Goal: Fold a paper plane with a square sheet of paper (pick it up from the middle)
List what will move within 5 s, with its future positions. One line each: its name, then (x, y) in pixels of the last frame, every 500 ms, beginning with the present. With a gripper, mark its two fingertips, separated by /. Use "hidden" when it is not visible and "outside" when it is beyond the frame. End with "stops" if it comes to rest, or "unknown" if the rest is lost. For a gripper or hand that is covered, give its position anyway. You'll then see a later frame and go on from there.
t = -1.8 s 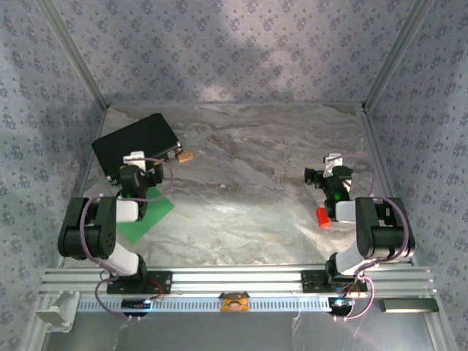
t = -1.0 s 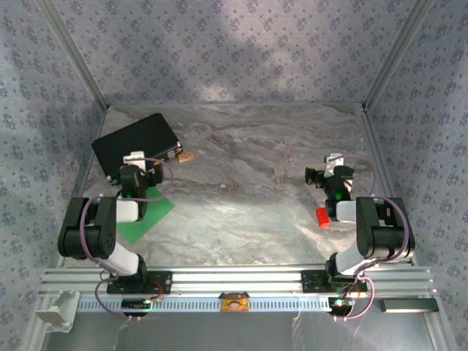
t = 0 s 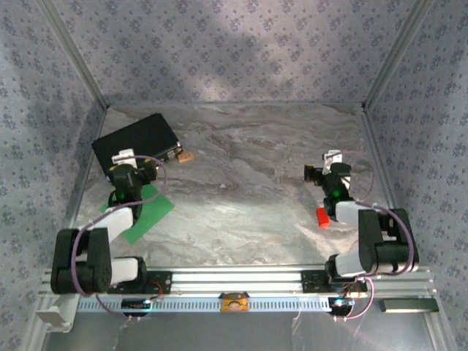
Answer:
green square paper sheet: (137, 208) (137, 208) (139, 208) (148, 206) (175, 203) (202, 200) (213, 197) (218, 200) (220, 201) (227, 202) (232, 203)
robot's left gripper: (120, 167)/(146, 161) (127, 193)/(146, 175) (143, 204)/(160, 187) (157, 207)/(174, 191) (204, 204)/(224, 197) (215, 204)/(239, 201) (216, 201)/(238, 196) (220, 200)/(244, 198) (208, 200)/(231, 195) (220, 202)/(242, 199) (220, 196)/(243, 195)
robot's right gripper: (311, 165)/(337, 165) (300, 155)/(320, 162) (276, 176)/(294, 182) (277, 181)/(295, 188) (278, 181)/(295, 189) (279, 184)/(296, 192) (277, 184)/(294, 193) (278, 183)/(294, 193) (268, 186)/(285, 194) (268, 185)/(286, 193) (275, 185)/(293, 194)

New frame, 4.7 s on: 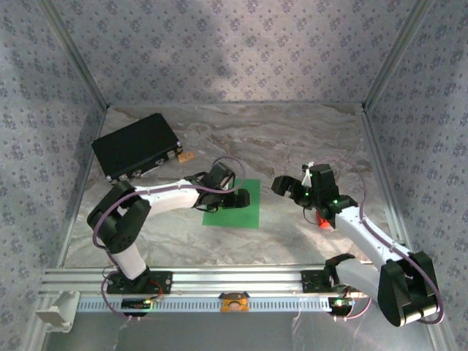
green square paper sheet: (232, 203) (232, 203) (232, 203) (232, 203) (232, 203) (232, 203) (232, 203) (232, 203) (232, 203) (236, 199) (242, 193)
robot's left gripper: (223, 204)/(245, 201) (221, 194)/(244, 195) (218, 199)/(241, 201) (217, 201)/(241, 203) (216, 201)/(240, 204) (216, 201)/(241, 204) (218, 200)/(242, 202) (218, 201)/(242, 203) (219, 201)/(242, 203) (225, 201)/(238, 203) (232, 197)/(239, 197)
robot's right gripper: (274, 185)/(292, 194) (273, 186)/(292, 195) (274, 189)/(293, 199) (274, 189)/(293, 199) (275, 189)/(294, 199) (275, 189)/(294, 199) (276, 189)/(295, 200) (277, 190)/(296, 200) (277, 190)/(296, 200) (279, 191)/(298, 202) (289, 188)/(308, 201)

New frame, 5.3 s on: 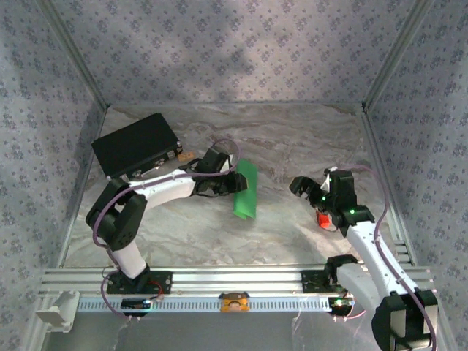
green square paper sheet: (246, 189) (250, 192) (253, 196) (251, 201) (251, 202) (251, 203) (245, 202) (242, 201) (247, 203) stops
robot's left gripper: (240, 189)/(246, 187) (250, 188)/(255, 185) (248, 196)/(252, 192) (244, 202)/(249, 199) (243, 204)/(249, 201) (239, 203)/(251, 200) (232, 198)/(241, 196) (229, 199)/(238, 197) (235, 204)/(244, 200) (238, 207)/(247, 202) (232, 206)/(243, 202)
robot's right gripper: (293, 184)/(311, 197) (289, 183)/(305, 195) (278, 186)/(294, 196) (269, 190)/(286, 199) (270, 196)/(288, 207) (271, 196)/(289, 207) (270, 196)/(288, 207) stops

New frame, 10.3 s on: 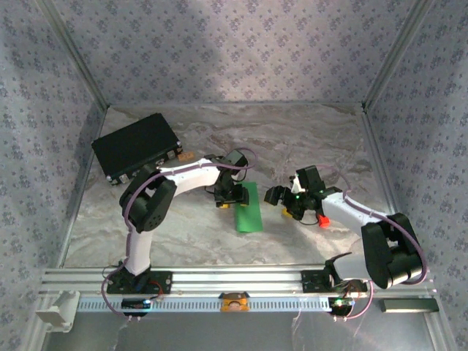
robot's left gripper: (229, 207)/(243, 206) (229, 207)/(243, 206) (229, 207)/(244, 205) (229, 207)/(243, 206) (229, 207)/(243, 206) (229, 207)/(243, 206) (229, 207)/(243, 206) (229, 208)/(243, 207) (229, 206)/(244, 204) (239, 184)/(242, 183) (246, 194)/(246, 194)
robot's right gripper: (266, 201)/(282, 211) (265, 201)/(281, 212) (264, 203)/(280, 213) (264, 202)/(279, 212) (263, 202)/(279, 212) (263, 204)/(272, 209) (257, 206)/(257, 206) stops

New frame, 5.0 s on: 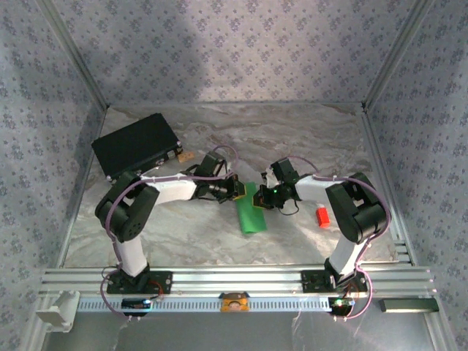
robot's left gripper: (246, 194)/(246, 194) (241, 202)/(241, 202) (239, 203)/(239, 203) (238, 197)/(238, 197) (240, 191)/(240, 191) (236, 191)/(236, 191) (233, 186)/(233, 186) (232, 183)/(232, 183) (230, 181)/(230, 181) (236, 183)/(236, 183) (238, 203)/(238, 203)

